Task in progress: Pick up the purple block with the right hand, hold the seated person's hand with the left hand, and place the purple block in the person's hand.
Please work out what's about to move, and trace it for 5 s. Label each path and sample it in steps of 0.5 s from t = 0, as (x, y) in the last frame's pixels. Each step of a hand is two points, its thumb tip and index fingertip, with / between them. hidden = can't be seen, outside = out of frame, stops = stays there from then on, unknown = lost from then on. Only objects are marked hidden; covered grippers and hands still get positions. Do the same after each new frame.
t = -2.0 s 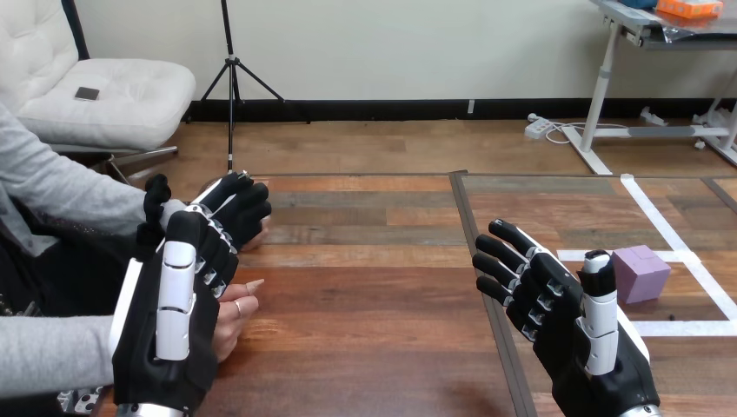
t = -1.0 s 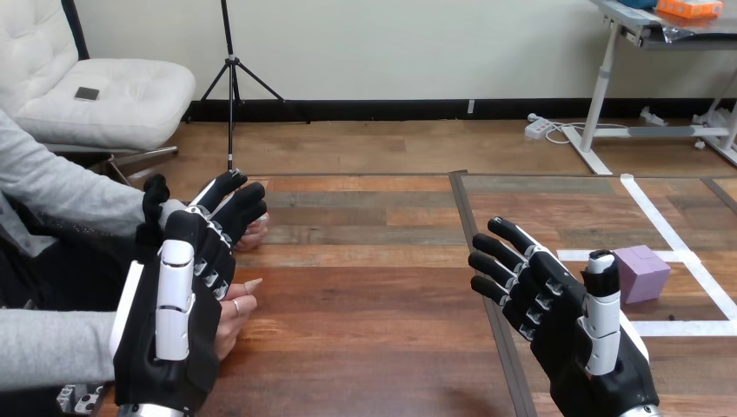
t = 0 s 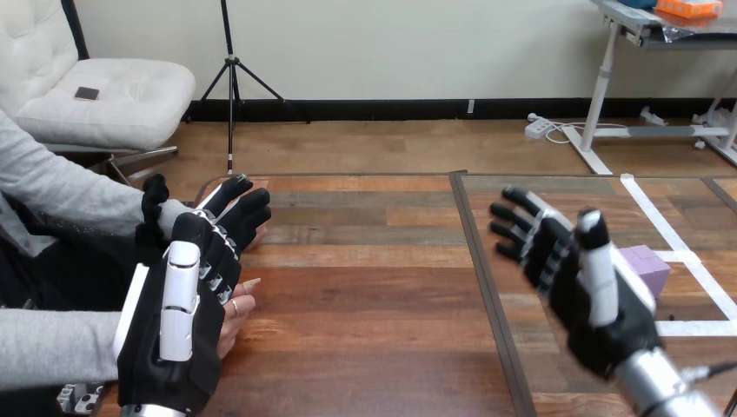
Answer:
left robot hand: (188, 215)/(245, 177) (188, 215)/(246, 178) (189, 215)/(246, 179) (189, 216)/(247, 179) (190, 218)/(249, 181) (192, 219)/(252, 181) (198, 220)/(260, 183) (197, 220)/(256, 184) (210, 223)/(259, 189) (231, 231)/(266, 193) (253, 243)/(278, 200)
right robot hand: (590, 213)/(506, 191) (603, 181)/(535, 167) (613, 155)/(561, 147) (607, 156)/(587, 153) (608, 165)/(620, 162) (614, 168)/(643, 172) (610, 170)/(656, 169) (612, 171)/(682, 161) (607, 197)/(695, 166) (603, 230)/(696, 179) (588, 258)/(676, 201)

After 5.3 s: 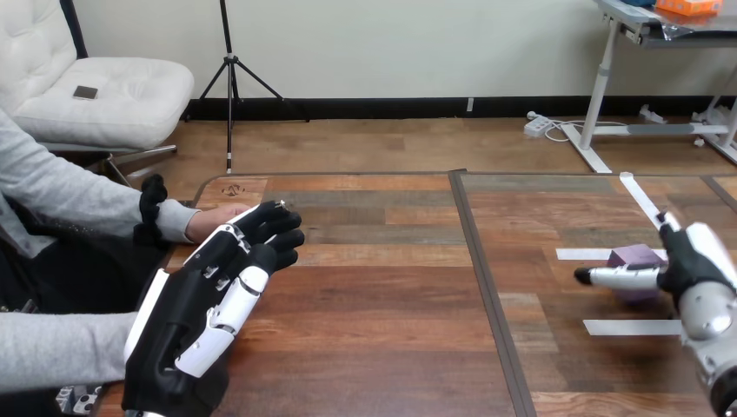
purple block: (637, 273) (637, 273) (635, 273) (628, 279) (620, 284) (615, 287) (610, 290) (610, 290) (605, 290) (593, 284) (580, 277)
left robot hand: (266, 250)/(286, 205) (273, 257)/(291, 214) (276, 260)/(296, 223) (277, 261)/(298, 229) (277, 261)/(299, 233) (276, 260)/(299, 236) (275, 259)/(299, 238) (271, 255)/(297, 241) (269, 253)/(296, 242) (266, 249)/(291, 239) (260, 245)/(283, 233)
right robot hand: (577, 274)/(662, 215) (576, 282)/(653, 227) (577, 287)/(645, 236) (579, 291)/(636, 243) (579, 297)/(629, 250) (579, 302)/(623, 255) (578, 308)/(617, 260) (578, 308)/(617, 260) (576, 308)/(615, 263) (567, 303)/(605, 260) (555, 295)/(591, 251)

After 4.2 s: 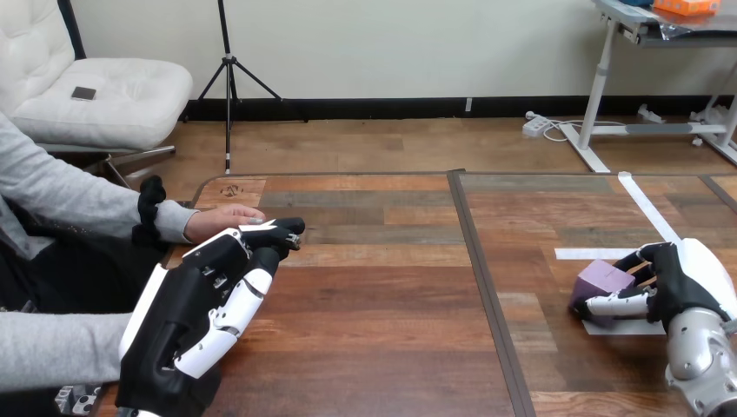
purple block: (601, 289) (588, 281) (574, 274) (560, 263) (548, 247) (539, 239) stops
left robot hand: (269, 252)/(296, 242) (263, 248)/(288, 236) (257, 243)/(280, 231) (245, 236)/(262, 219) (235, 242)/(241, 209) (231, 272)/(216, 201) (236, 309)/(204, 201) (235, 328)/(210, 207) (228, 339)/(217, 218) (219, 352)/(222, 240) (200, 376)/(213, 272)
right robot hand: (575, 308)/(614, 265) (563, 300)/(600, 256) (550, 292)/(585, 248) (536, 282)/(570, 236) (526, 269)/(557, 220) (517, 264)/(546, 211) stops

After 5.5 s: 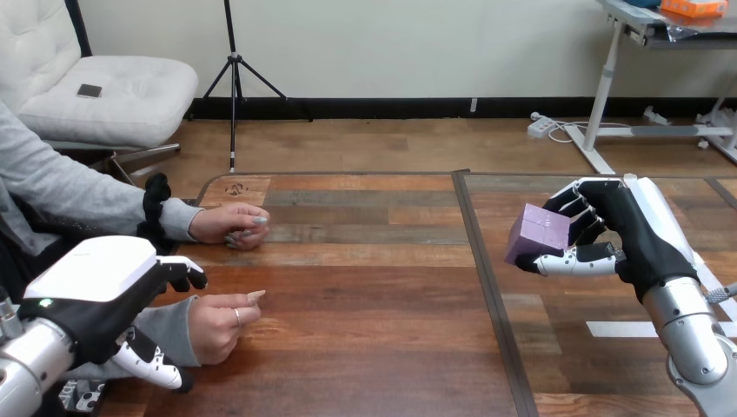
left robot hand: (188, 384)/(203, 283) (173, 389)/(192, 289) (154, 389)/(174, 291) (144, 377)/(162, 280) (158, 370)/(177, 275) (168, 364)/(192, 278) (173, 367)/(199, 282) (174, 365)/(196, 285) (174, 363)/(197, 285) (177, 363)/(196, 285) (186, 356)/(194, 281)
person's right hand (ring on index finger): (264, 293)/(258, 314) (263, 293)/(258, 314) (265, 293)/(259, 314) (275, 296)/(266, 317) (287, 304)/(274, 323) (293, 309)/(279, 326) (295, 311)/(281, 327) (298, 312)/(283, 328) stops

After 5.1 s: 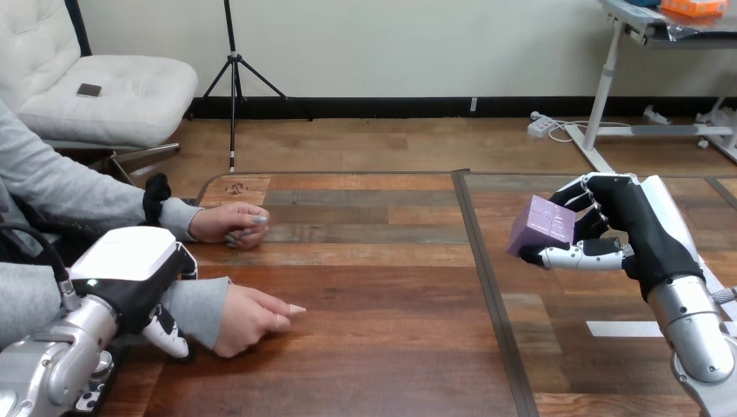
purple block: (542, 227) (542, 227) (542, 227) (538, 226) (530, 228) (512, 244) (492, 262) (482, 271) (473, 269) (451, 263) (431, 268)
left robot hand: (188, 355)/(193, 280) (192, 354)/(197, 279) (195, 355)/(198, 279) (197, 352)/(201, 278) (203, 351)/(205, 279) (206, 354)/(208, 280) (213, 354)/(212, 279) (215, 351)/(212, 276) (217, 339)/(212, 263) (221, 317)/(215, 240) (228, 312)/(219, 236)
right robot hand: (521, 252)/(550, 200) (521, 252)/(550, 200) (521, 252)/(550, 200) (517, 251)/(547, 199) (509, 253)/(538, 200) (492, 267)/(521, 217) (473, 282)/(501, 236) (463, 289)/(490, 245) (453, 288)/(480, 243) (432, 282)/(459, 236) (413, 286)/(439, 241)
person's right hand (ring on index finger): (303, 310)/(289, 325) (305, 309)/(291, 324) (304, 304)/(290, 320) (305, 304)/(291, 320) (309, 304)/(295, 321) (314, 299)/(304, 319) (313, 269)/(344, 316) (309, 267)/(345, 310) (311, 258)/(347, 300) (316, 229)/(352, 272) (319, 226)/(360, 272)

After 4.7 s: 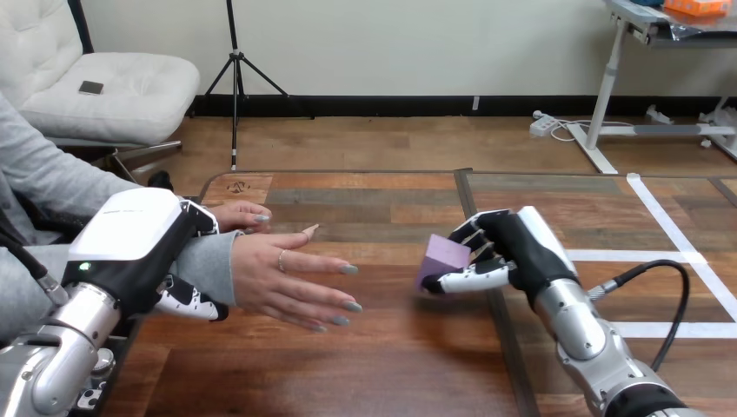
purple block: (442, 265) (424, 270) (418, 270) (406, 265) (385, 246) (368, 232) (357, 226) (355, 224) (357, 229) (358, 235) (357, 236)
left robot hand: (225, 313)/(217, 237) (230, 311)/(221, 235) (235, 312)/(225, 235) (241, 312)/(230, 235) (246, 309)/(234, 233) (251, 308)/(239, 232) (258, 303)/(243, 227) stops
right robot hand: (424, 283)/(450, 238) (407, 288)/(431, 243) (400, 288)/(424, 243) (387, 284)/(412, 238) (374, 272)/(390, 218) (351, 260)/(369, 203) (339, 253)/(356, 195) (337, 251)/(354, 193) (340, 257)/(355, 199) (341, 263)/(355, 205) (340, 264)/(354, 206)
person's right hand (ring on index finger): (317, 226)/(356, 270) (321, 227)/(363, 274) (326, 226)/(368, 281) (330, 225)/(374, 284) (331, 235)/(380, 272) (341, 239)/(377, 247) (340, 240)/(376, 217) (340, 240)/(368, 208) (342, 244)/(368, 217) (343, 249)/(368, 223) (342, 250)/(366, 223)

